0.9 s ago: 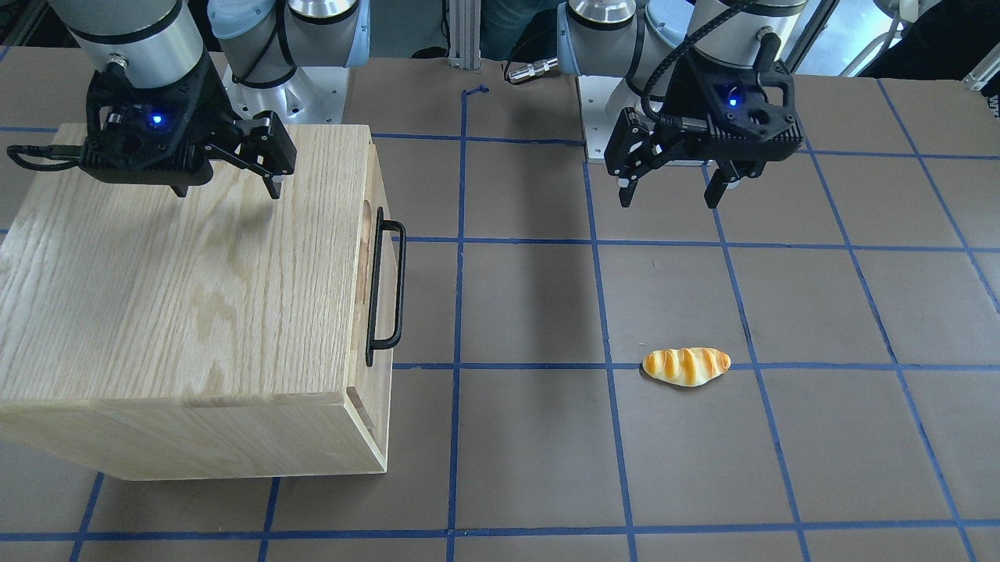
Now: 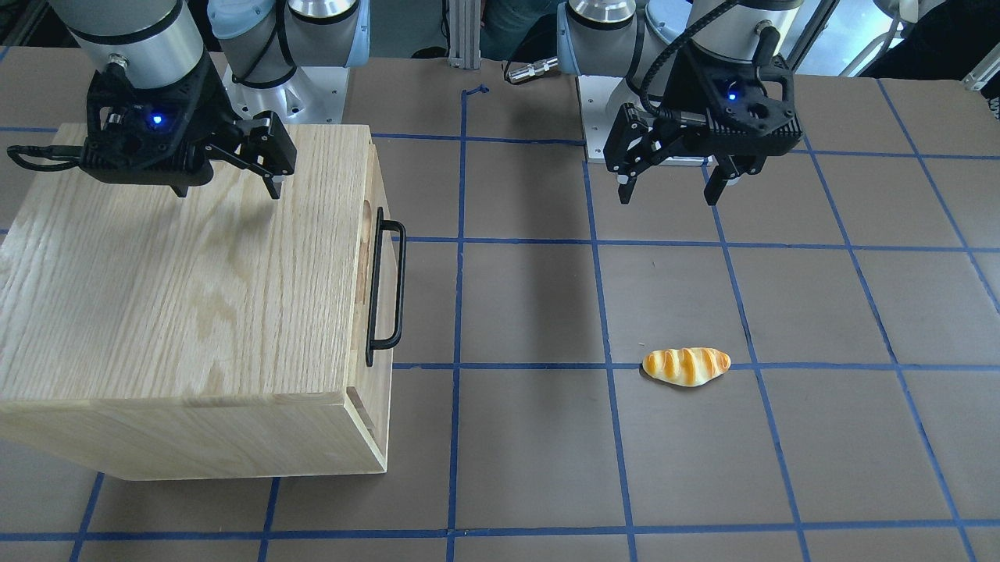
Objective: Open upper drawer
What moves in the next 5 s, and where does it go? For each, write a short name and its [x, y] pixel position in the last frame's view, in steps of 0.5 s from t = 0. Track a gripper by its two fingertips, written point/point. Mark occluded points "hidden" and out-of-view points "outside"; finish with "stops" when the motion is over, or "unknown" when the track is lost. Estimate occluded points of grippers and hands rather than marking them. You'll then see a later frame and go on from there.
wooden upper drawer with black handle: [262, 284] [262, 284] [262, 284] [262, 284] [262, 284] [284, 284] [334, 284] [398, 284] [459, 284] [486, 284] [488, 284]
robot's left gripper: [705, 201]/[627, 201] [688, 213]/[611, 212] [586, 249]/[513, 246] [495, 260]/[425, 252] [457, 274]/[388, 264] [457, 290]/[391, 281] [514, 303]/[449, 299] [601, 311]/[538, 310] [663, 301]/[601, 300] [705, 280]/[640, 281] [743, 201]/[669, 205]

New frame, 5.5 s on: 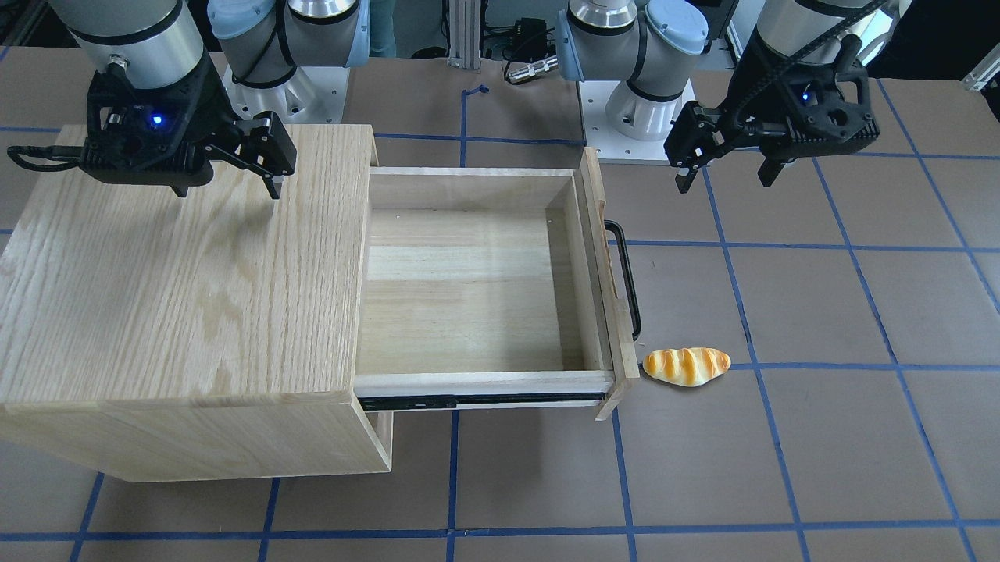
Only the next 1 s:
robot's left gripper: [759, 181]/[684, 188] [742, 183]/[665, 189] [737, 211]/[660, 216]

